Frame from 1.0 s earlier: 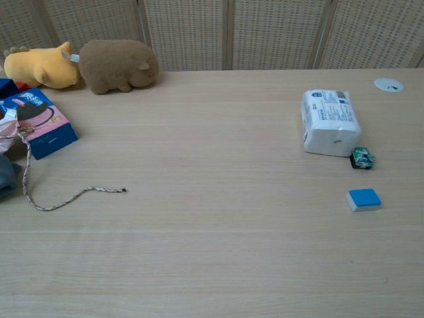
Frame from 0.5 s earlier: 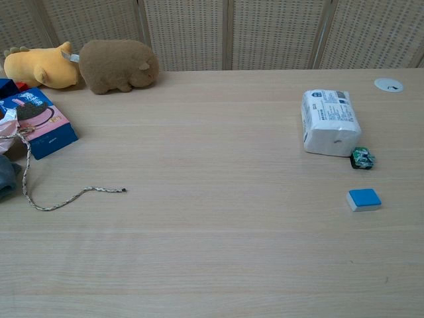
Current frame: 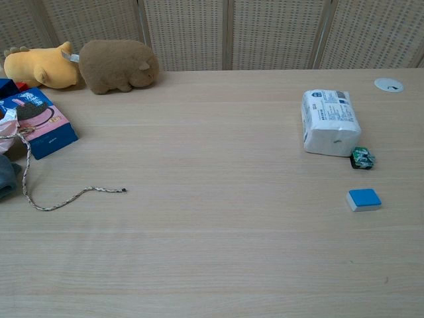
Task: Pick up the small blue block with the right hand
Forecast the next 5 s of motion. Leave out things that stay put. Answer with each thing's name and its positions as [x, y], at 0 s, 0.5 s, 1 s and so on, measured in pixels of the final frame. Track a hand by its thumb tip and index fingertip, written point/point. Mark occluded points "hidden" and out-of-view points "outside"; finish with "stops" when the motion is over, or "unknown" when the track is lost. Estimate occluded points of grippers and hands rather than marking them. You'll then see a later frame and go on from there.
small blue and white block: [364, 200] [364, 200] [364, 200] [364, 200] [364, 200] [364, 200] [364, 200] [368, 197] [380, 171] [395, 99] [371, 40]
right robot hand: outside outside [396, 172]/[390, 149] [364, 193]/[347, 162] [351, 206]/[333, 174] [354, 209]/[337, 181] [358, 210]/[347, 187] [363, 207]/[357, 189] [376, 180]/[371, 162] [389, 108]/[384, 89] [365, 51]/[362, 30]

